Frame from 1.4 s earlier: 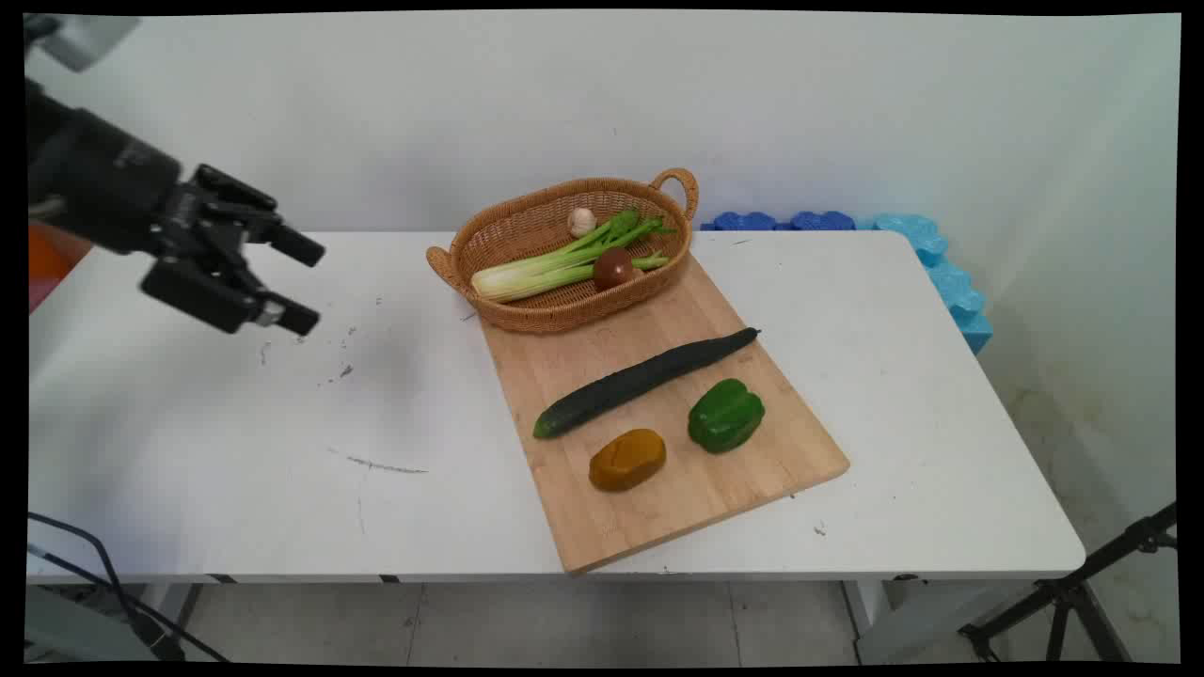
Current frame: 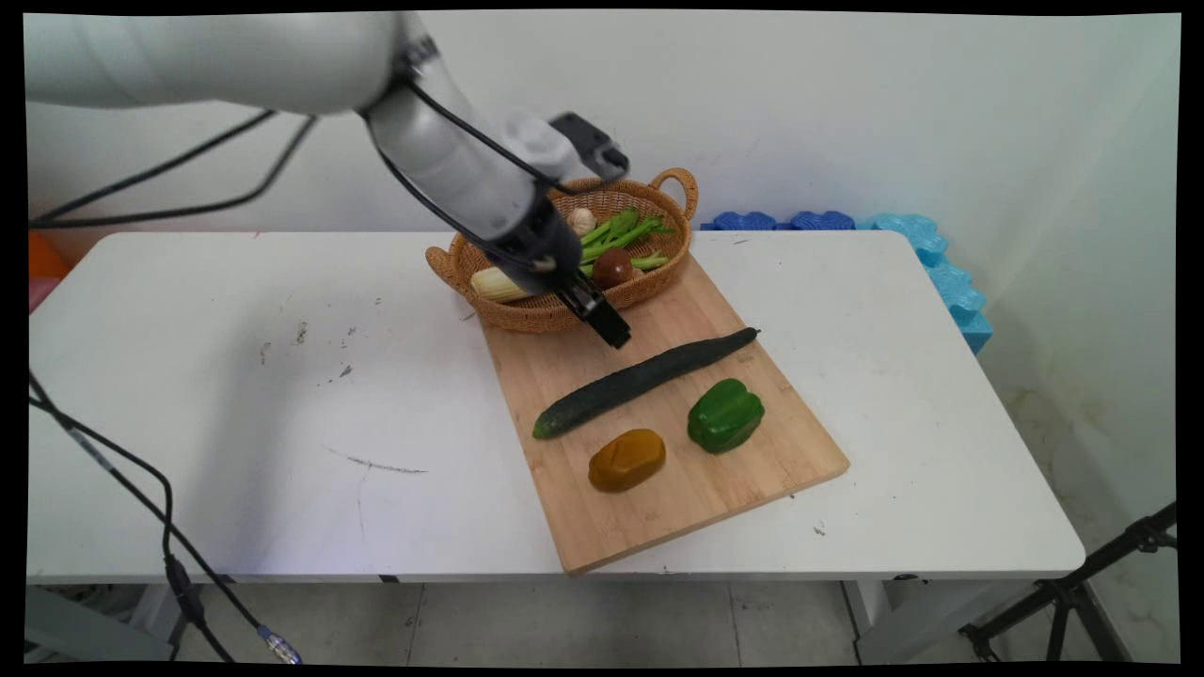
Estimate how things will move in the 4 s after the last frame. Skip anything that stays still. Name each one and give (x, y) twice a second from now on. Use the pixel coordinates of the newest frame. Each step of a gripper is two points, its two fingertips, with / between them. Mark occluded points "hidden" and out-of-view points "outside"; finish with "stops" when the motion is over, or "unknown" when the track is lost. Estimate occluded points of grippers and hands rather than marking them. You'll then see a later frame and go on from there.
dark green cucumber: (640, 378) (640, 378) (640, 378) (638, 376) (639, 343) (603, 290) (561, 233) (525, 233) (530, 238)
black robot gripper: (623, 342)/(606, 318) (646, 371)/(627, 343) (650, 390)/(628, 359) (644, 388)/(632, 370) (647, 355)/(634, 336) (611, 298)/(598, 283) (570, 239)/(557, 228) (535, 239)/(521, 227) (537, 245)/(524, 232)

